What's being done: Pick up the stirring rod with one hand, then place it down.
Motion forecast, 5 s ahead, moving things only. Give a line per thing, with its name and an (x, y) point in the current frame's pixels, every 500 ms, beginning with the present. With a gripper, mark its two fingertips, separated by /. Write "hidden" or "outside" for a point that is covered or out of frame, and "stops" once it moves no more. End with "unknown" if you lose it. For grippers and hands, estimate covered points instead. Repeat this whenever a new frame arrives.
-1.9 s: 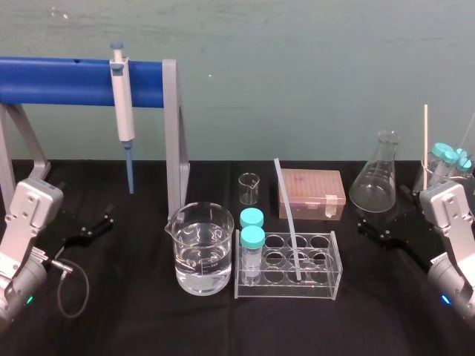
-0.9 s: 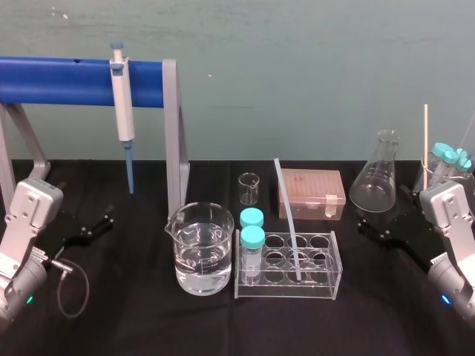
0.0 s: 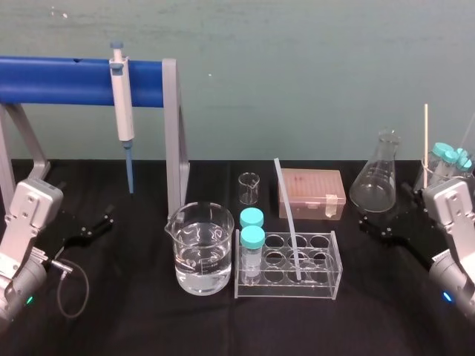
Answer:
white plastic stirring rod: (289, 219) (289, 219) (289, 219) (289, 219) (289, 219) (289, 219) (289, 219) (292, 218) (293, 214) (289, 203) (297, 187)
robot's right gripper: (358, 207)/(399, 187) (335, 176)/(373, 164) (294, 177)/(327, 168) (266, 189)/(299, 178) (263, 196)/(294, 184) (262, 198)/(293, 184) (268, 195)/(287, 187) (277, 192)/(282, 190) (280, 187)/(283, 186) (277, 178)/(280, 177) (282, 169)/(285, 167)

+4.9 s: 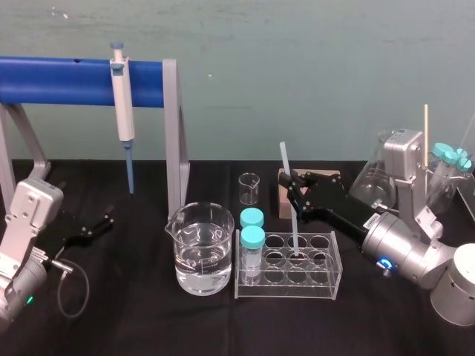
white plastic stirring rod: (292, 199) (318, 142) (349, 113) (350, 115) (351, 118) (351, 120) (351, 121) (351, 121) (350, 123) (349, 126) (341, 135)
robot's right gripper: (279, 176)/(282, 173) (309, 116)/(313, 114) (341, 88)/(345, 86) (344, 89)/(348, 87) (345, 91)/(349, 89) (343, 94)/(347, 92) (343, 95)/(346, 94) (343, 95)/(346, 93) (342, 96)/(345, 94) (342, 97)/(345, 95) (335, 109)/(339, 107)

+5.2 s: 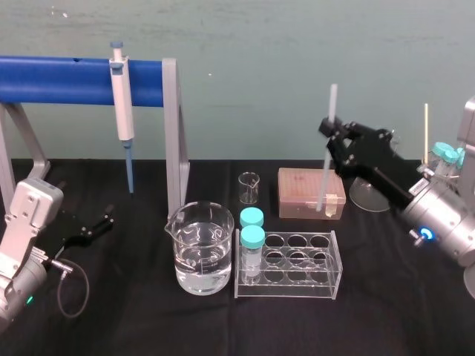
white plastic stirring rod: (329, 148) (313, 167) (304, 175) (303, 180) (304, 186) (304, 192) (304, 197) (298, 204) (296, 211) (296, 214) (294, 215)
robot's right gripper: (320, 123)/(323, 121) (299, 151)/(301, 149) (295, 152)/(298, 150) (295, 158)/(298, 156) (295, 165)/(298, 163) (296, 175)/(299, 173) (296, 175)/(299, 173) (286, 182)/(289, 180) (286, 192)/(289, 190) (288, 195)/(291, 193) (285, 196)/(291, 192)

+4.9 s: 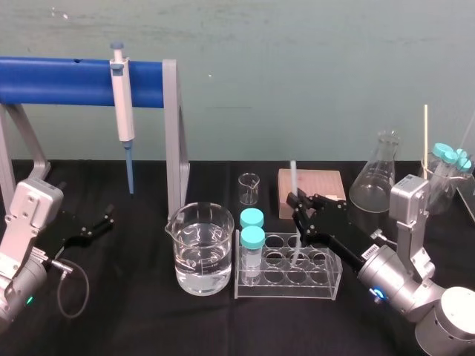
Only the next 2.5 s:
robot's right gripper: (287, 195)/(291, 193) (277, 198)/(295, 187) (270, 203)/(302, 182) (342, 169)/(382, 162) (363, 189)/(404, 186) (362, 187)/(403, 184)

